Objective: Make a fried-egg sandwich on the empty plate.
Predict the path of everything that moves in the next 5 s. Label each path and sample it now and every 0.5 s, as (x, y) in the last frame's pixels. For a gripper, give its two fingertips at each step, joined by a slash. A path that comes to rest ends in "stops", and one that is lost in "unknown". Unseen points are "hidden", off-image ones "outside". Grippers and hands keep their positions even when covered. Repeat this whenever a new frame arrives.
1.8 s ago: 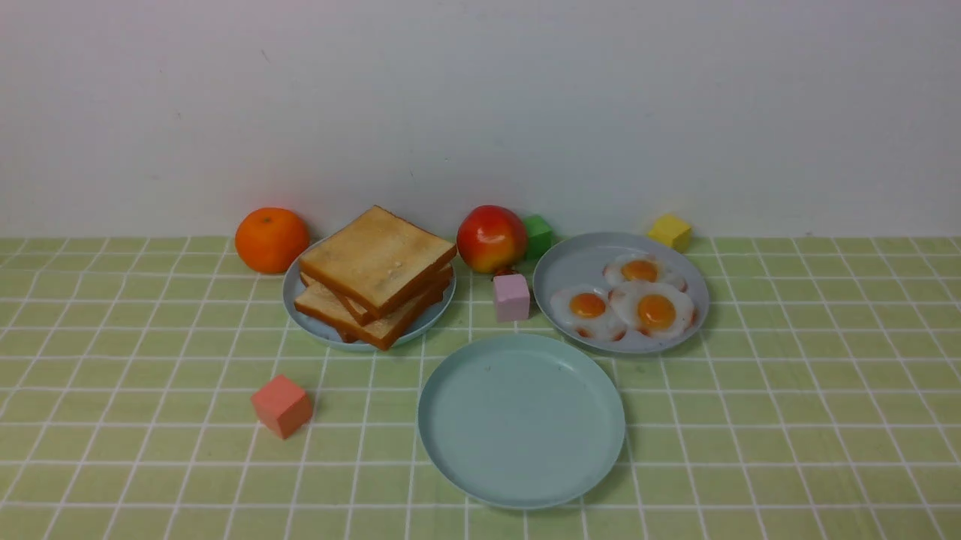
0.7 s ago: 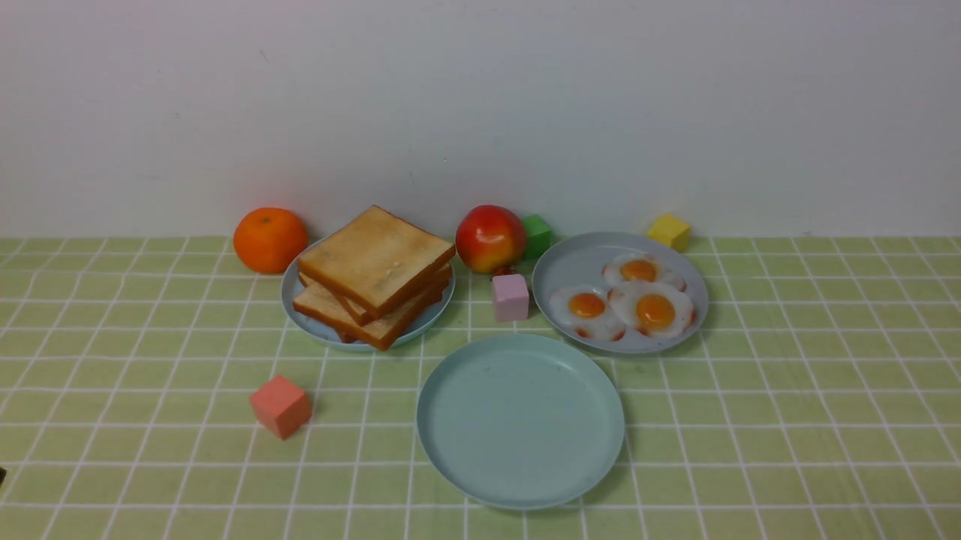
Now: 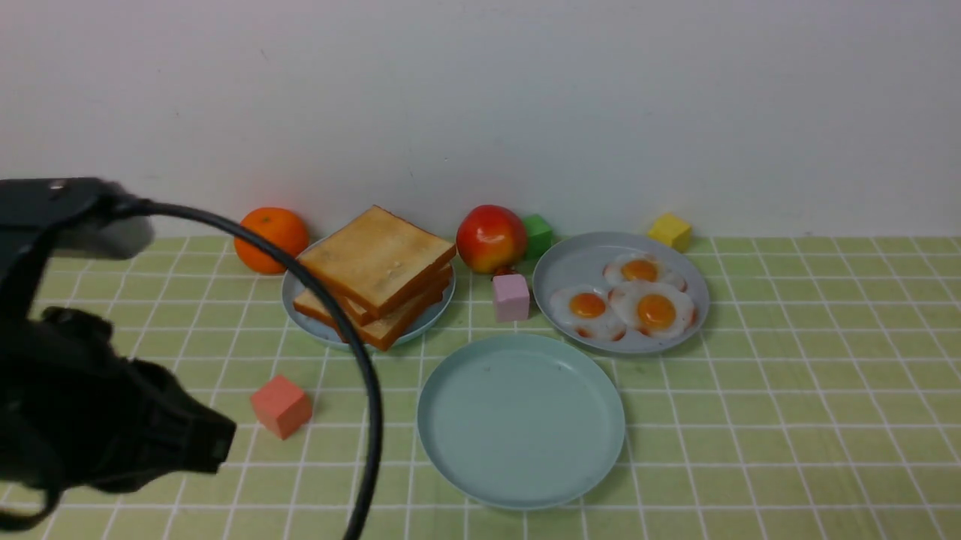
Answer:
toast slice: (377, 258) (377, 258) (377, 258) (377, 258) (376, 250) (372, 222) (435, 249) hidden hidden (524, 426) (524, 426)
robot's left gripper: (220, 436)/(221, 436) (352, 358)/(352, 359) (385, 266)/(413, 286) (376, 256)/(414, 296) (385, 280)/(406, 299) (380, 245)/(398, 259) (448, 296)/(465, 311) (535, 397)/(547, 418) (534, 413)/(547, 439) (505, 412)/(535, 464) (518, 309)/(536, 320)

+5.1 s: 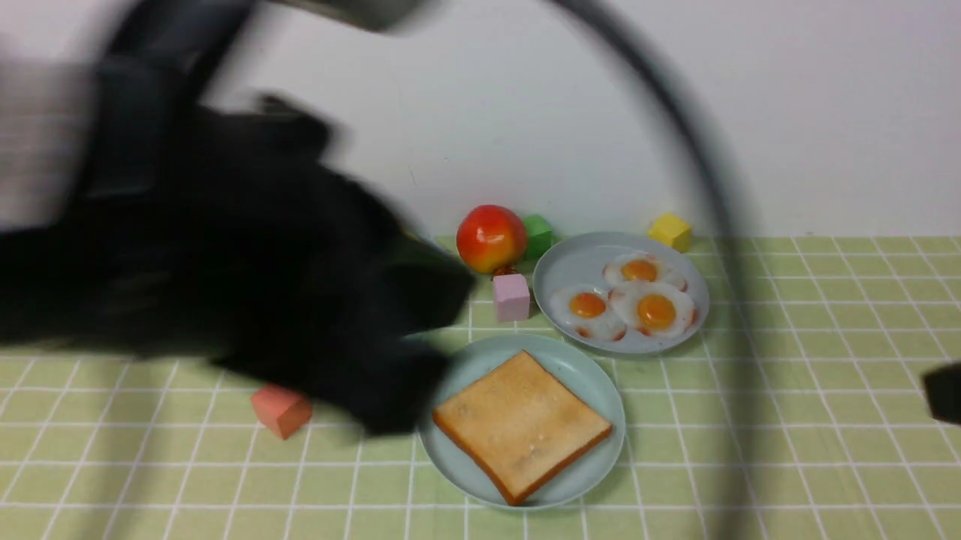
fried egg: (653, 310) (653, 310) (653, 310) (653, 310) (653, 310) (653, 310) (656, 310) (656, 310) (656, 310) (661, 310) (676, 312)
robot's left gripper: (442, 294)/(443, 294) outside (292, 404)/(292, 404) (375, 341)/(375, 341) (372, 344)/(372, 344) (363, 360)/(363, 360) (362, 362)/(362, 362) (356, 356)/(358, 357) stops
robot's right gripper: (918, 391)/(928, 386) (715, 319)/(724, 317) (723, 280)/(750, 275) (634, 284)/(670, 277) (600, 281)/(648, 274) (593, 294)/(641, 291) (601, 286)/(646, 283) (609, 294)/(659, 289) (605, 295)/(658, 291) (617, 301)/(656, 293) (631, 274)/(632, 274)

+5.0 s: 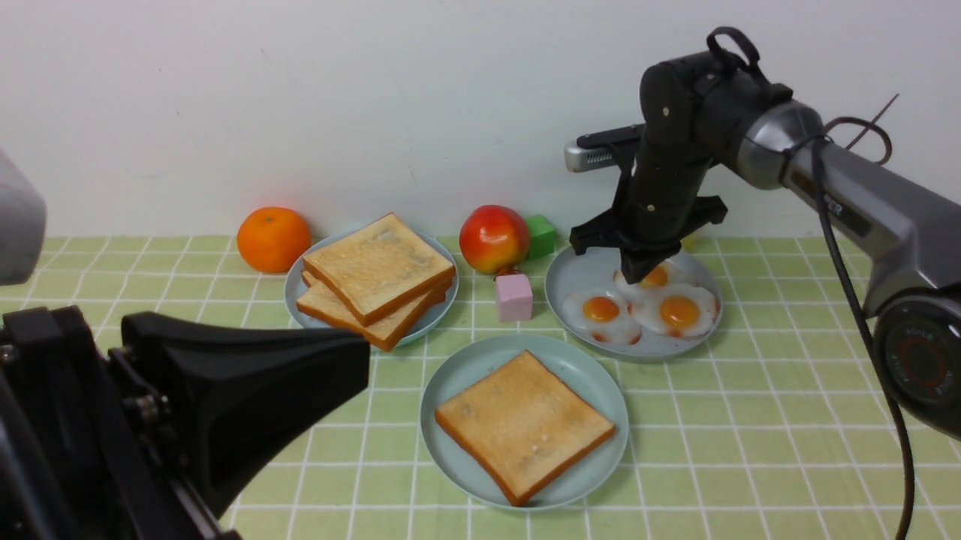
fried egg: (676, 312) (676, 312) (676, 312) (676, 314) (668, 322) (655, 331) (652, 333) (652, 333) (646, 334) (638, 336) (634, 336)
robot's right gripper: (631, 274)/(632, 274) (690, 252)/(691, 251) (663, 313)/(698, 280) (670, 315)/(696, 273) (668, 334)/(693, 294) (666, 338)/(682, 316) (672, 325)/(672, 325) (663, 307)/(684, 300) (648, 321)/(691, 321) (638, 320)/(681, 322) (610, 301)/(646, 298)

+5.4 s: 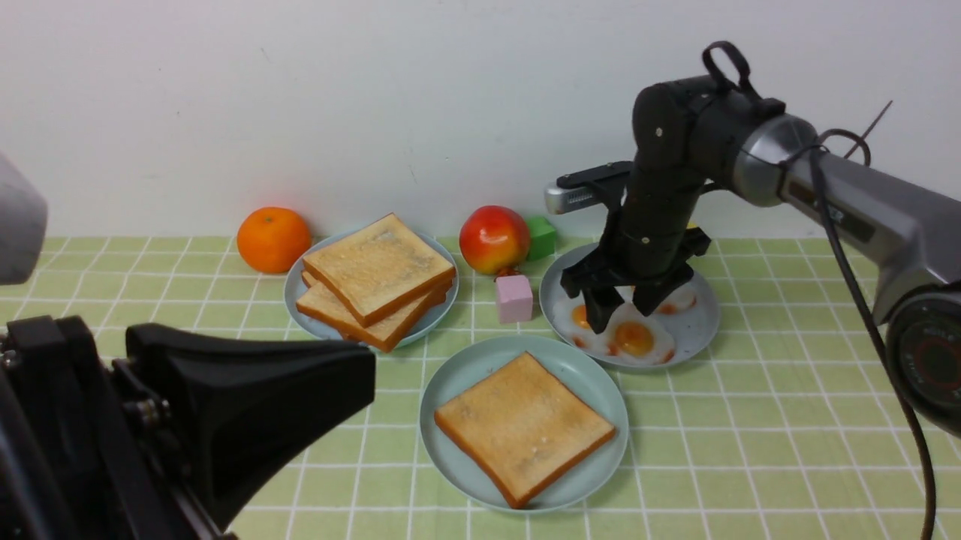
fried egg: (632, 336) (631, 335) (629, 335) (638, 333) (641, 332) (641, 332) (648, 328) (654, 309) (655, 282) (658, 275) (611, 347)
robot's left gripper: (358, 368)/(366, 373) (358, 367)/(365, 373) (357, 366)/(364, 372) (357, 366)/(364, 372) (356, 368)/(364, 374) (353, 372)/(363, 379) (352, 373)/(362, 381) (352, 374)/(362, 382) (343, 390)/(355, 399) (333, 393)/(346, 403) (289, 367)/(302, 377)
robot's right gripper: (597, 323)/(641, 307) (588, 332)/(637, 311) (591, 331)/(634, 310) (615, 308)/(620, 305) (607, 298)/(616, 294) (592, 332)/(632, 313) (607, 330)/(632, 317) (633, 292)/(640, 289) (642, 260)/(647, 258) (645, 232)/(650, 229) (577, 317)/(583, 314)

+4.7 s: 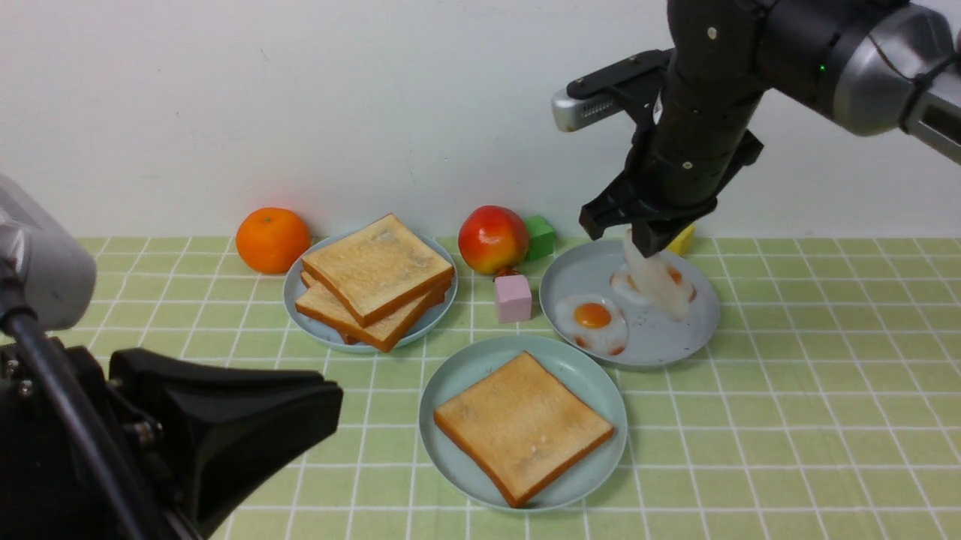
toast slice: (377, 268) (377, 268) (377, 268) (377, 268) (377, 268) (377, 268) (377, 268) (377, 268) (377, 268) (373, 230) (455, 321)
fried egg: (658, 278) (580, 393) (563, 382) (554, 390) (517, 418) stops
robot's left gripper: (319, 395)/(332, 406) (247, 351)/(261, 359) (242, 346)/(257, 353) (241, 345)/(257, 353) (241, 346)/(258, 354) (308, 390)/(308, 390) (355, 305)/(355, 305) (368, 267)/(393, 287) (364, 291)/(390, 318) (366, 258)/(369, 261) (509, 406)/(512, 410)
robot's right gripper: (645, 243)/(651, 240) (560, 350)/(566, 346) (544, 349)/(549, 345) (531, 356)/(537, 352) (469, 392)/(520, 371) (641, 325)/(643, 324) (870, 422)/(870, 421) (948, 448)/(949, 448) (948, 448)/(951, 446) (942, 469)/(945, 468) outside

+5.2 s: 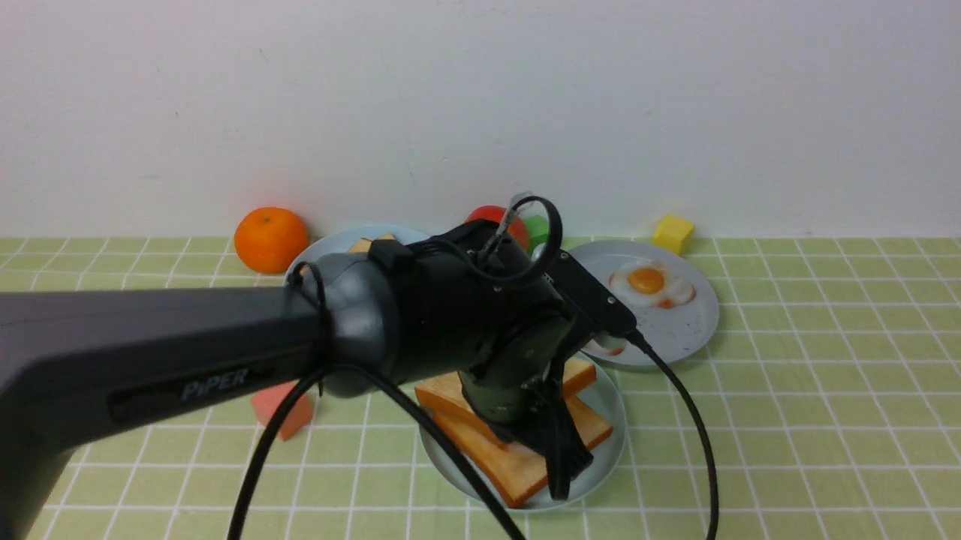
toast slice: (506, 386) (514, 400) (521, 417) stops
robot's left gripper: (520, 417)/(523, 421) (527, 447)/(530, 451) (528, 453)/(546, 480) (531, 358)/(560, 387) (274, 451)/(274, 451) outside outside outside outside outside (84, 498)/(84, 498)

